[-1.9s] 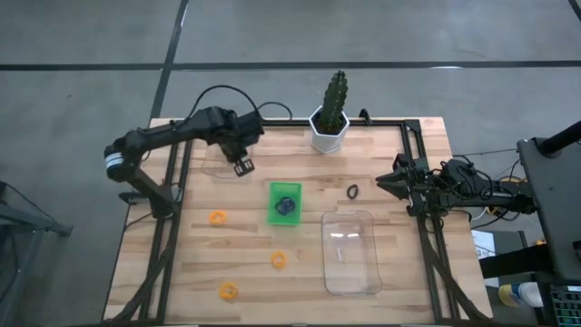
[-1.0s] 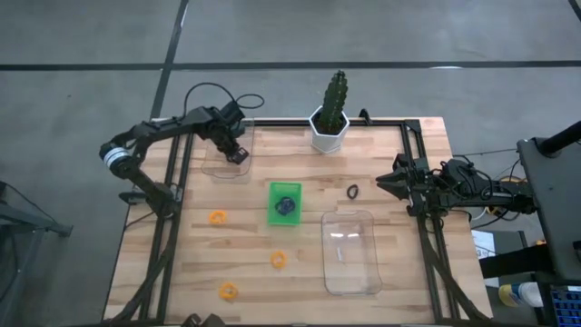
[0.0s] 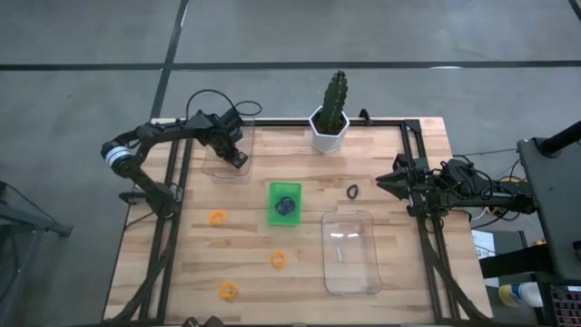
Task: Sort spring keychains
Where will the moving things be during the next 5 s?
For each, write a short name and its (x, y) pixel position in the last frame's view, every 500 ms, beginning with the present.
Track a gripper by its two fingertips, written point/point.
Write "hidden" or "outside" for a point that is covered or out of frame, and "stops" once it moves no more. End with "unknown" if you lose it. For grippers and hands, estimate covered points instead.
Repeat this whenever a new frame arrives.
robot's left gripper: (233, 155)/(234, 156) (234, 151)/(238, 154) (236, 134)/(241, 137) (235, 126)/(239, 130) (222, 138)/(225, 142) (213, 138)/(215, 142) (215, 144)/(217, 148) stops
robot's right gripper: (377, 184)/(376, 180) (377, 184)/(376, 180) (379, 178)/(378, 175) (369, 177)/(370, 175) (369, 183)/(373, 177) (363, 187)/(369, 181) (357, 191)/(362, 184) (352, 191)/(357, 184) (355, 191)/(360, 184) (357, 183)/(358, 182) (356, 180)/(356, 180)

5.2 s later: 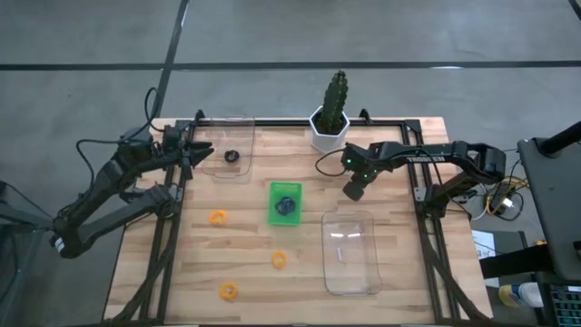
black spring keychain: hidden hidden hidden hidden hidden hidden hidden hidden (385, 187) (363, 183) (319, 171)
robot's left gripper: (215, 144)/(218, 148) (215, 144)/(218, 148) (215, 144)/(218, 148) (215, 144)/(218, 148) (215, 144)/(218, 148) (215, 144)/(218, 148) (215, 144)/(218, 148) (217, 145)/(219, 148) (221, 147)/(223, 151) (224, 147)/(226, 151) (245, 152)/(245, 157)
robot's right gripper: (354, 183)/(355, 183) (354, 186)/(359, 180) (353, 185)/(359, 177) (356, 189)/(362, 181) (362, 179)/(364, 178) (358, 180)/(358, 180) (349, 176)/(349, 176) (347, 172)/(347, 172) (382, 173)/(382, 173) (379, 175)/(379, 175) (321, 160)/(321, 160)

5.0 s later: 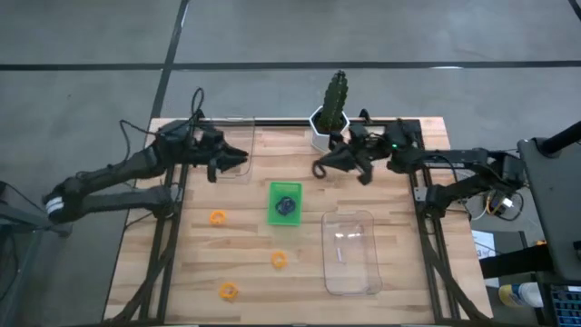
black spring keychain: (319, 171) (290, 155) (284, 151) (284, 152) (284, 151) (285, 152) (286, 151) hidden hidden hidden hidden
robot's left gripper: (245, 152)/(245, 157) (261, 150)/(261, 155) (263, 147)/(263, 151) (269, 143)/(269, 146) (281, 140)/(281, 143) (286, 146)/(286, 149) (286, 149)/(286, 150) (286, 151)/(286, 151) (261, 145)/(261, 145) (239, 138)/(239, 139) (230, 136)/(231, 137)
robot's right gripper: (321, 160)/(321, 160) (293, 147)/(293, 147) (288, 142)/(288, 142) (288, 143)/(288, 143) (288, 142)/(288, 142) (289, 142)/(289, 142) (289, 142)/(289, 142) (290, 151)/(291, 145) (310, 166)/(310, 158) (343, 166)/(342, 159) (365, 169)/(363, 162)

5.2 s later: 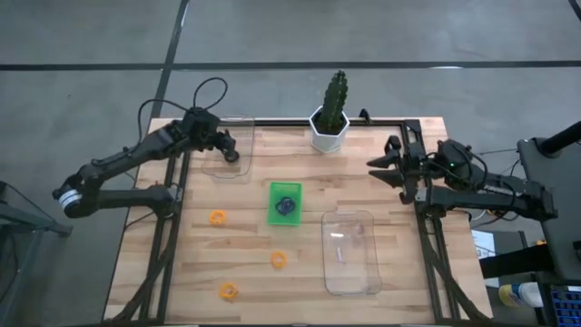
robot's left gripper: (228, 135)/(229, 135) (227, 134)/(227, 134) (232, 144)/(234, 145) (233, 145)/(235, 146) (233, 146)/(237, 148) (233, 150)/(239, 152) (227, 184)/(231, 188) (220, 211)/(225, 216) (213, 215)/(218, 222) stops

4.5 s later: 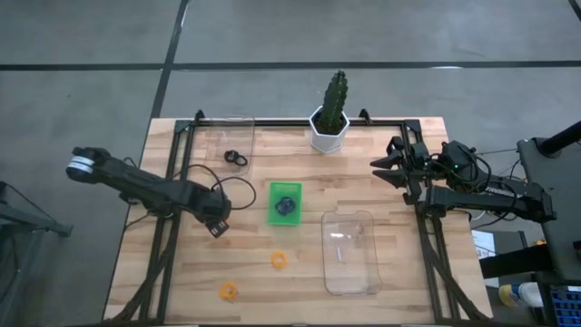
orange spring keychain: hidden hidden hidden hidden (259, 215) (267, 224) (291, 217) (320, 217) (338, 219) (343, 221) (342, 224)
robot's left gripper: (215, 215)/(220, 222) (217, 217)/(222, 223) (219, 219)/(220, 221) (234, 221)/(234, 221) (266, 221)/(265, 222) (254, 233)/(254, 233) (290, 225)/(290, 225) (316, 224)/(316, 224) (340, 220)/(340, 220) (342, 226)/(342, 226) (341, 228)/(341, 229)
robot's right gripper: (373, 171)/(371, 165) (373, 171)/(371, 164) (373, 171)/(371, 164) (372, 171)/(370, 165) (367, 172)/(365, 167) (367, 172)/(365, 167) (367, 172)/(365, 167) (365, 173)/(363, 167) (355, 178)/(353, 171) (358, 181)/(357, 174) (359, 181)/(357, 174)

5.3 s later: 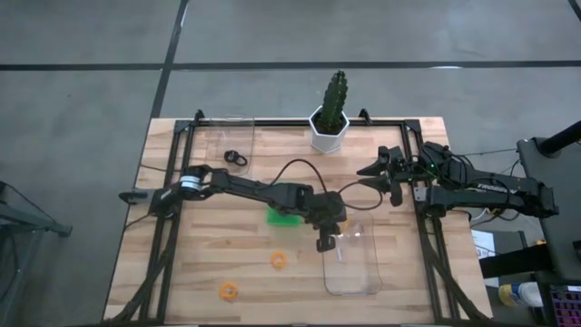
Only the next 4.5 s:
orange spring keychain: (341, 225) (339, 227) (340, 237) (342, 251) (342, 257) stops
robot's left gripper: (340, 231)/(340, 232) (340, 232)/(340, 232) (338, 232)/(339, 233) (341, 228)/(341, 234) (317, 216)/(317, 224) (284, 237)/(285, 244) (287, 257)/(288, 264) (275, 250)/(277, 257) (278, 248)/(281, 254) (280, 248)/(283, 254)

